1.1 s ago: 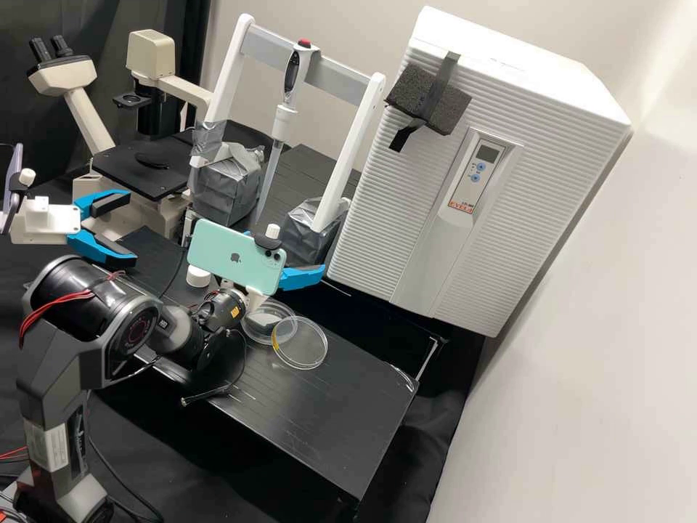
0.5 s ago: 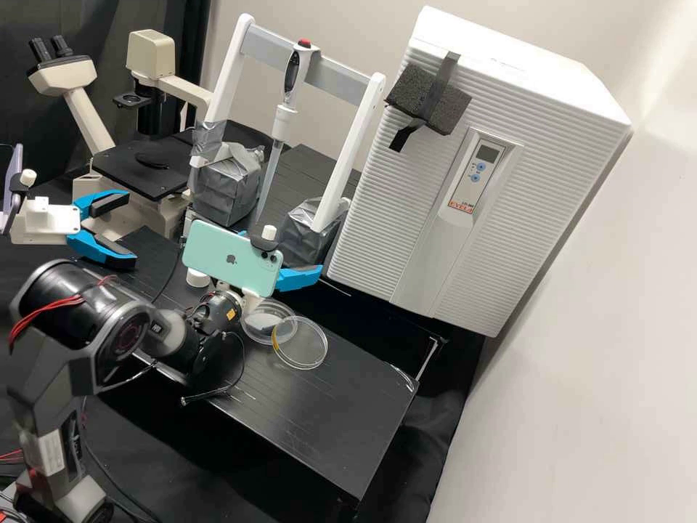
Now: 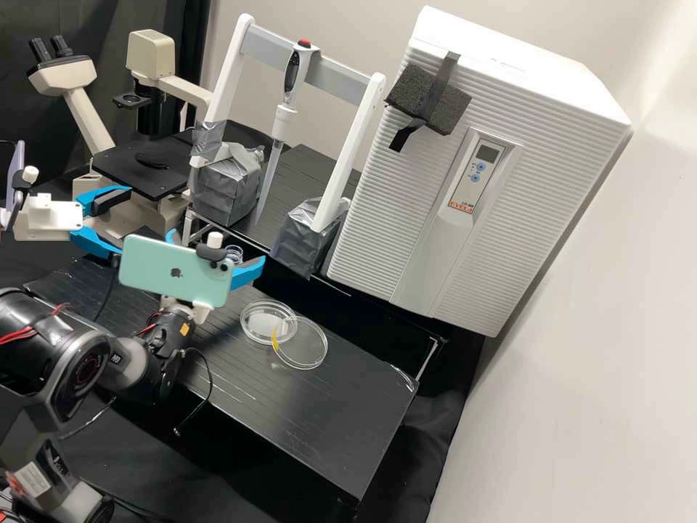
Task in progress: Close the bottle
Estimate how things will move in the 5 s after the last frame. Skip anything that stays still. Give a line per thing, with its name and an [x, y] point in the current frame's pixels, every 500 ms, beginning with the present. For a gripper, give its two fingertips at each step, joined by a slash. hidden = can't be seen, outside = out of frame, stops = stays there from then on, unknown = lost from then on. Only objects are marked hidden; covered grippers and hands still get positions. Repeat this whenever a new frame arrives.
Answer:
white bottle cap: hidden hidden hidden hidden [198, 276] [198, 276] [198, 276] [198, 275] [198, 269] [206, 249] [222, 240]
robot's right gripper: [264, 262]/[170, 234] [246, 278]/[150, 253] [245, 285]/[149, 261] [220, 273]/[192, 265] [221, 273]/[193, 266] [213, 270]/[185, 263] [213, 273]/[185, 265] [215, 274]/[187, 266] [210, 263]/[182, 257] [232, 240]/[204, 235] [239, 240]/[213, 234]

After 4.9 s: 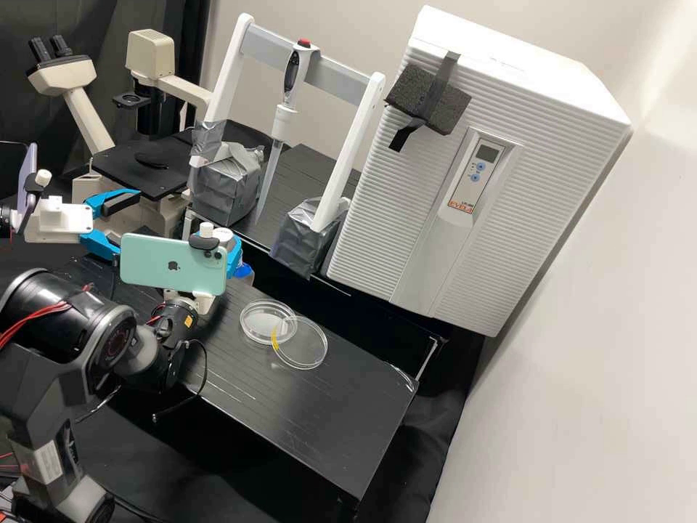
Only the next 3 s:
white bottle cap: [221, 240] [224, 240] [226, 242] [228, 244] [230, 245] [232, 247] [234, 250]
robot's right gripper: [236, 239]/[209, 234] [239, 240]/[213, 235] [242, 241]/[216, 236] [243, 245]/[218, 240] [244, 244]/[219, 239] [249, 248]/[223, 242] [247, 251]/[221, 245]

